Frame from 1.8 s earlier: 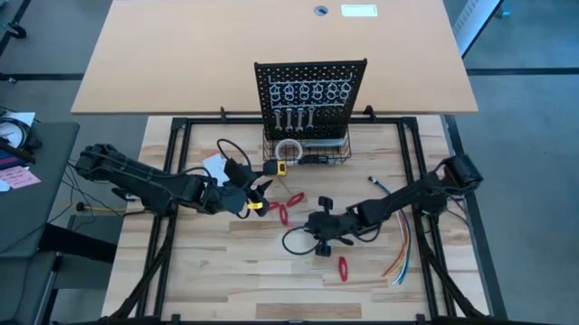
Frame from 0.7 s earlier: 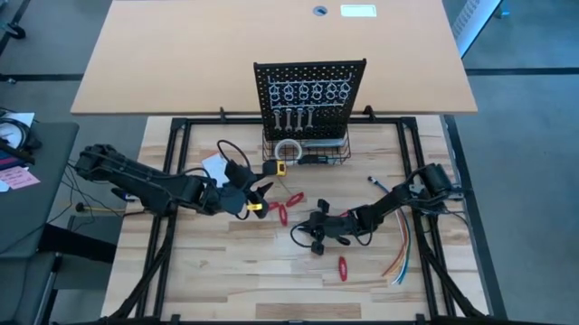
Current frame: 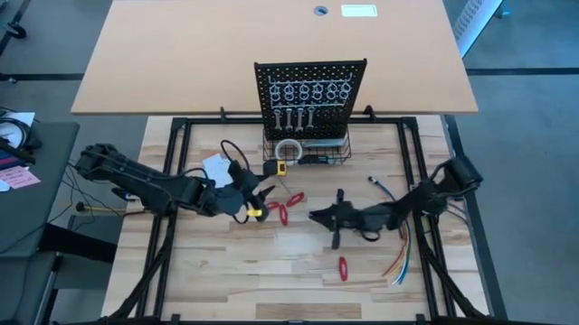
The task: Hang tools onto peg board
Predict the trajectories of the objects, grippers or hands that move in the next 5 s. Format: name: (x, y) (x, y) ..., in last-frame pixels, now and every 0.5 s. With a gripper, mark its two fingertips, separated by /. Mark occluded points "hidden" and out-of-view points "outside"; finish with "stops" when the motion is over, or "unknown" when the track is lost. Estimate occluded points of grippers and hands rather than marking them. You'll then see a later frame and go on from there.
small silver wrench: (310, 215) (327, 219) (325, 225) (324, 227) (323, 229) (322, 227) (322, 223) (321, 218) (325, 203) (330, 197) (336, 202)
robot's left gripper: (271, 177)/(276, 186) (317, 215)/(318, 226) (329, 213)/(330, 228) (340, 219)/(340, 234) (339, 227)/(339, 231) (338, 228)/(338, 228) (324, 220)/(324, 220) (324, 220)/(324, 220) (325, 218)/(325, 221) (324, 203)/(325, 212) (326, 206)/(327, 215)
robot's right gripper: (309, 217)/(309, 215) (331, 222)/(331, 219) (328, 226)/(328, 223) (325, 232)/(325, 229) (324, 233)/(324, 230) (323, 233)/(324, 229) (335, 223)/(336, 212) (320, 225)/(320, 210) (319, 214)/(319, 213) (329, 196)/(329, 196) (332, 202)/(332, 201)

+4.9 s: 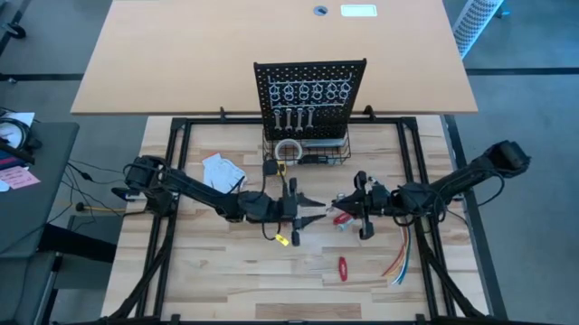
small silver wrench: (336, 202) (336, 204) (337, 204) (337, 205) (337, 201) (336, 190) (329, 160) (322, 130) (319, 122) stops
robot's left gripper: (326, 205)/(327, 214) (331, 208)/(331, 217) (333, 208)/(334, 216) (334, 212)/(334, 213) (334, 212)/(334, 213) (333, 206)/(334, 206) (326, 163)/(327, 164) (320, 142)/(321, 142) (318, 137)/(318, 137) (320, 142)/(320, 142) (316, 136)/(317, 137)
robot's right gripper: (332, 202)/(332, 202) (332, 205)/(332, 204) (333, 207)/(332, 206) (333, 207)/(333, 205) (332, 208)/(332, 205) (342, 192)/(345, 180) (350, 190)/(353, 179) (348, 179)/(353, 168) (348, 169)/(353, 160) stops

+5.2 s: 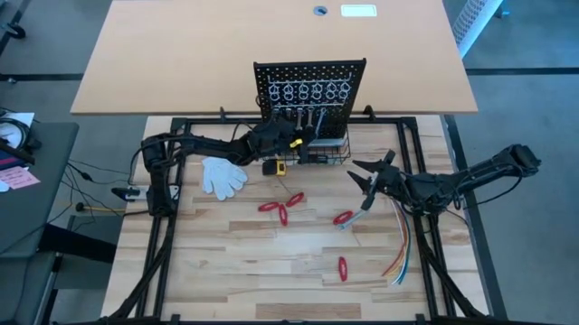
red T-handle hex key: (346, 222) (346, 222) (346, 222) (346, 222) (337, 224) (323, 228) (321, 221) (326, 201) (332, 172) (347, 112) (356, 73)
large silver wrench: (352, 219) (352, 219) (352, 219) (352, 219) (348, 221) (341, 223) hidden hidden (339, 224) stops
robot's left gripper: (315, 134)/(317, 135) (313, 136)/(316, 140) (301, 149)/(305, 156) (299, 165)/(301, 174) (299, 166)/(301, 175) (298, 168)/(301, 177) (299, 173)/(301, 181) (298, 174)/(301, 183) (278, 163)/(282, 172) stops
robot's right gripper: (348, 171)/(353, 161) (348, 172)/(353, 162) (344, 181)/(349, 169) (351, 229)/(350, 217) (352, 221)/(353, 211) (323, 227)/(324, 217) (319, 232)/(320, 220) (318, 226)/(318, 221) (340, 160)/(343, 156) (372, 70)/(378, 65) (366, 70)/(370, 65)

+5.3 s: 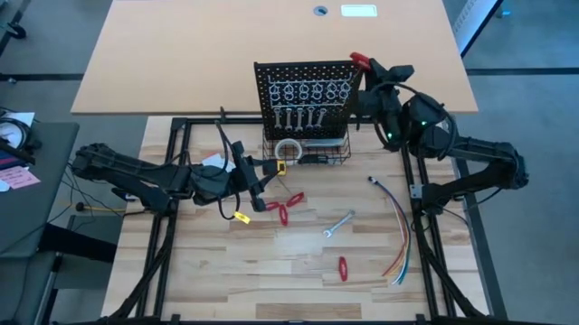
red T-handle hex key: (358, 67) (351, 74) (350, 81) (351, 89) (350, 91) (350, 92) (349, 89) stops
robot's right gripper: (368, 66)/(371, 61) (361, 73)/(363, 69) (356, 83)/(362, 70) (348, 96)/(354, 82) (358, 115)/(365, 99) (347, 106)/(357, 94) (340, 102)/(351, 90) (346, 93)/(353, 86) (355, 79)/(356, 78) (351, 119)/(359, 107) (346, 101)/(354, 93)

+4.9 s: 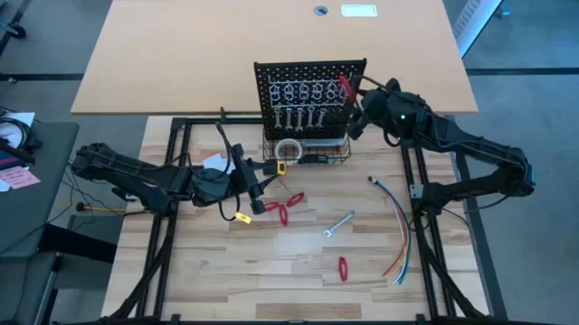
robot's right gripper: (346, 102)/(355, 92) (350, 94)/(352, 92) (353, 92)/(355, 89) (348, 97)/(352, 91) (345, 100)/(355, 87) (347, 106)/(356, 96) (348, 100)/(351, 97) (351, 97)/(354, 94) stops

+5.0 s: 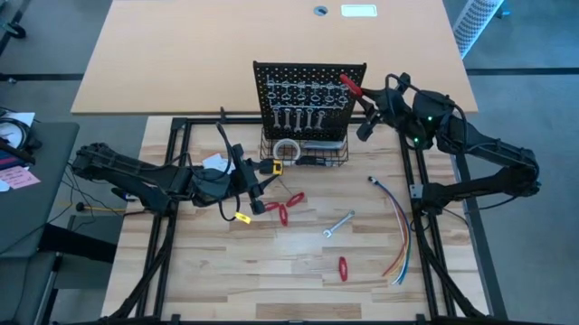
robot's right gripper: (353, 94)/(357, 90) (350, 99)/(353, 95) (354, 88)/(358, 84) (358, 88)/(361, 84) (347, 89)/(350, 85) (353, 89)/(356, 85) (351, 94)/(354, 90) (350, 106)/(359, 93) (342, 134)/(345, 120) (359, 97)/(364, 91) (336, 115)/(337, 113)

